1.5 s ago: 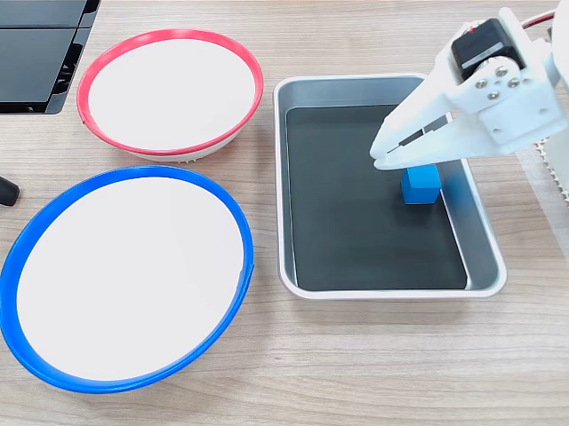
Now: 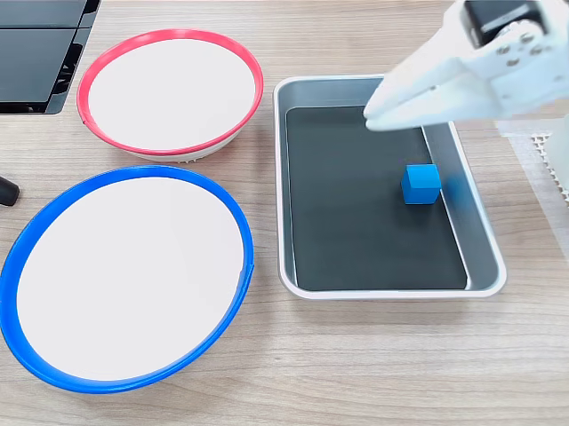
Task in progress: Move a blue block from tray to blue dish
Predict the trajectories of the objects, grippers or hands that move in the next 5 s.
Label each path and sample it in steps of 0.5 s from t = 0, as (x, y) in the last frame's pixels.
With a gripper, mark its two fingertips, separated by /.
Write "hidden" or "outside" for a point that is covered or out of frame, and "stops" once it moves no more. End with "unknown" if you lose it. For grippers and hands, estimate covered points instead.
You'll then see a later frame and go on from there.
blue block: (421, 184) (421, 184) (421, 184) (402, 187) (371, 191) (340, 196) (193, 264) (139, 304) (132, 301) stops
white robot gripper: (365, 114)/(368, 126) (423, 114)/(417, 101) (445, 148)/(424, 112) (419, 182)/(399, 139) (374, 199)/(371, 159) (329, 217)/(343, 180) (174, 280)/(202, 251) (127, 316)/(150, 291) (118, 246)/(153, 216) (222, 117)/(233, 127) (355, 152)/(358, 164)

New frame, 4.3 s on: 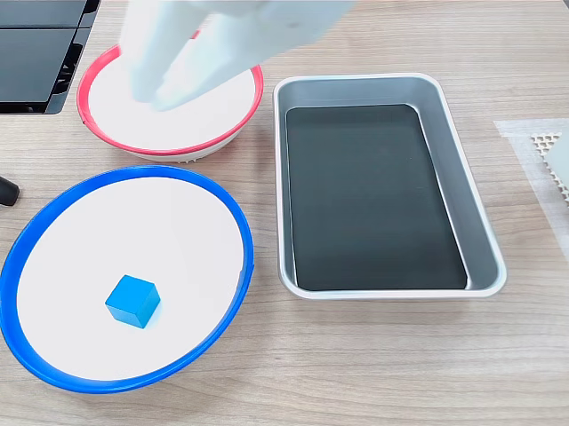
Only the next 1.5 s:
white robot gripper: (142, 99)/(158, 107) (342, 145)/(345, 157) (374, 163)/(379, 175) (374, 163)/(379, 176)

